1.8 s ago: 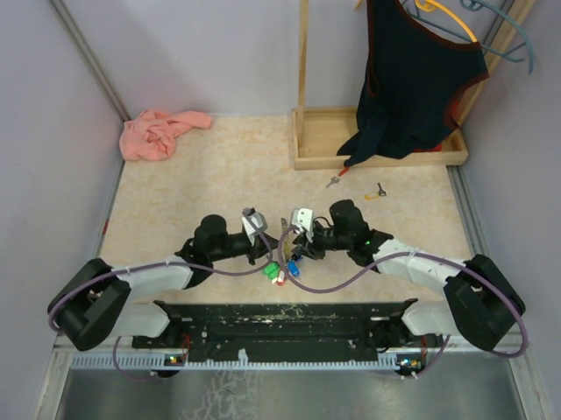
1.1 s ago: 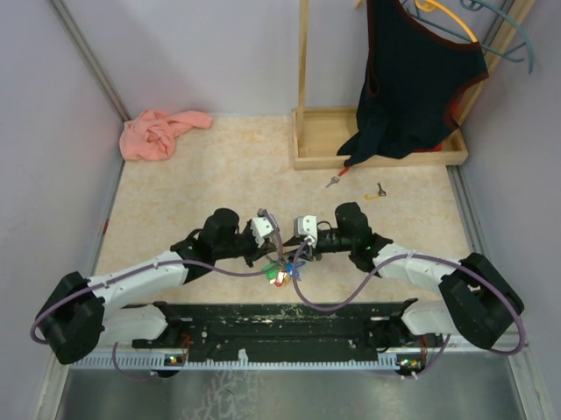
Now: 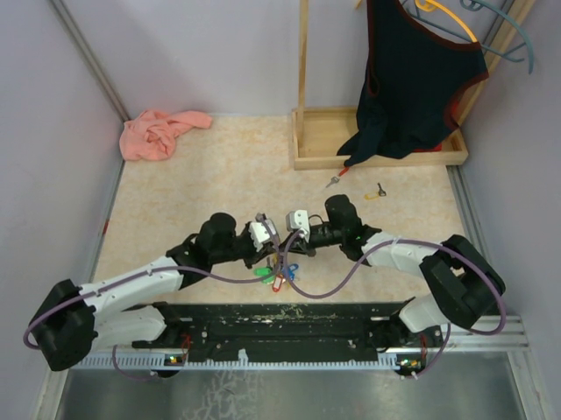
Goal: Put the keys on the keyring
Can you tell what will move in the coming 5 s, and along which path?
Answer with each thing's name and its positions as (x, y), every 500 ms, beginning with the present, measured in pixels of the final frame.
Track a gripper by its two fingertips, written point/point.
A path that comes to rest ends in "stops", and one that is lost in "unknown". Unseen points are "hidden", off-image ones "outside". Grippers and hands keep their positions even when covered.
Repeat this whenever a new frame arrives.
robot's left gripper: (275, 246)/(277, 250) (266, 251)/(271, 260) (265, 240)/(271, 250) (271, 247)/(274, 253) (273, 248)/(275, 253) (276, 252)/(276, 252) (272, 250)/(272, 250) (270, 246)/(270, 246) stops
robot's right gripper: (277, 249)/(277, 248) (276, 247)/(276, 246) (275, 246)/(275, 245) (275, 247)/(275, 246) (275, 248)/(275, 247) (276, 251)/(276, 250) (284, 242)/(286, 236) (291, 237)/(299, 225) (285, 239)/(292, 227) (275, 239)/(280, 229) (272, 238)/(275, 231)

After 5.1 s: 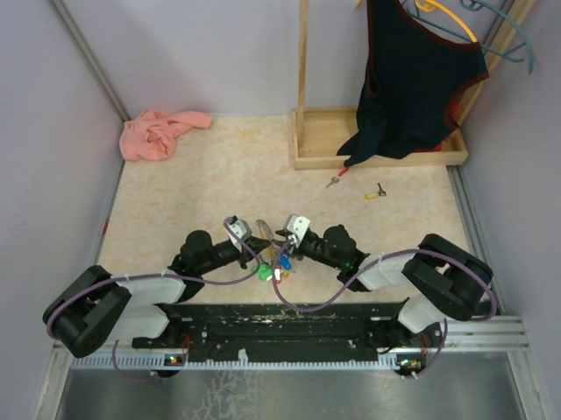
robot's right gripper: (272, 238)/(275, 232) (271, 236)/(271, 235) (274, 236)/(274, 236) (273, 237)/(273, 237) (272, 237)/(272, 236) (272, 239)/(272, 238) (273, 243)/(274, 240) (280, 235)/(287, 222) (278, 238)/(284, 227) (317, 205)/(330, 200) (371, 194)/(383, 196)

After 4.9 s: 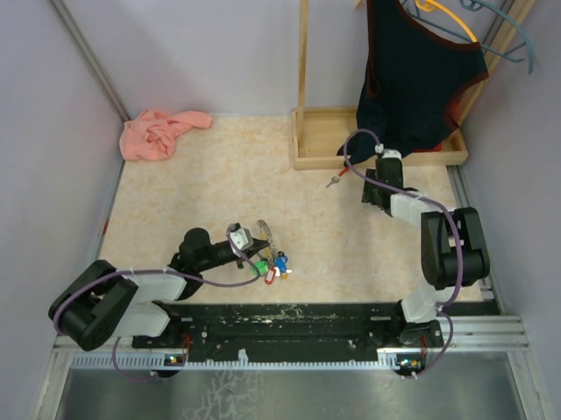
key with yellow tag: hidden (375, 192) (365, 198) (327, 235) (326, 239) (326, 241) (326, 241) (326, 239) (325, 235) (316, 230) (300, 232)
robot's right gripper: (366, 196)/(380, 197) (374, 187)/(383, 188) (369, 195)/(370, 195) (334, 232)/(335, 232) (329, 227)/(336, 225) (325, 231)/(330, 229) (327, 237)/(331, 235) (329, 237)/(332, 236) (330, 234)/(331, 234) (318, 222)/(318, 222) (297, 227)/(298, 226)

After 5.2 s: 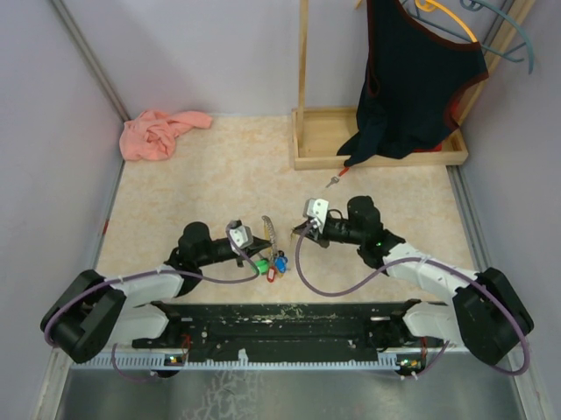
key with yellow tag: (293, 236) (285, 247) (284, 250) (281, 251) (280, 251) (279, 252) (279, 252) (278, 252) (278, 252) hidden hidden
robot's right gripper: (293, 230)/(293, 229) (285, 244)/(285, 244) (283, 246)/(283, 245) (281, 243)/(281, 243) (281, 245)/(281, 244) (280, 246)/(280, 245) (281, 245)/(281, 245) (280, 245)/(280, 245) (277, 244)/(277, 243) (280, 240)/(280, 240) (282, 246)/(282, 245)

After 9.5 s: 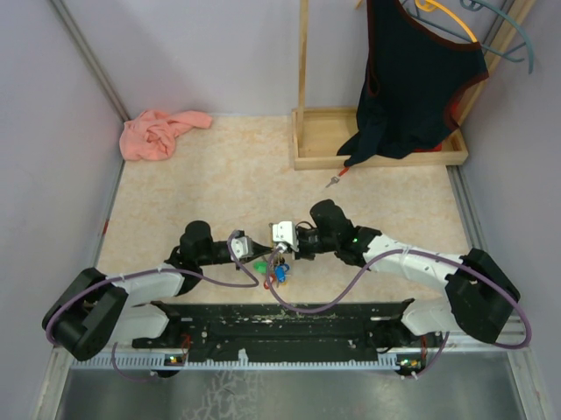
key with yellow tag: hidden hidden (275, 256) (275, 257) (275, 258) hidden hidden (283, 277) stops
robot's left gripper: (273, 251)/(273, 251) (274, 250)/(274, 250) (273, 249)/(273, 249) (274, 249)/(274, 249) (274, 248)/(274, 248) (273, 241)/(273, 241) (269, 238)/(269, 238) (264, 230)/(270, 239) (269, 235)/(274, 250) (274, 243)/(275, 251) (277, 245)/(277, 245)
robot's right gripper: (280, 251)/(280, 250) (277, 250)/(277, 250) (277, 249)/(277, 249) (278, 249)/(278, 249) (279, 249)/(279, 249) (277, 242)/(277, 242) (274, 240)/(274, 240) (279, 244)/(279, 243) stops

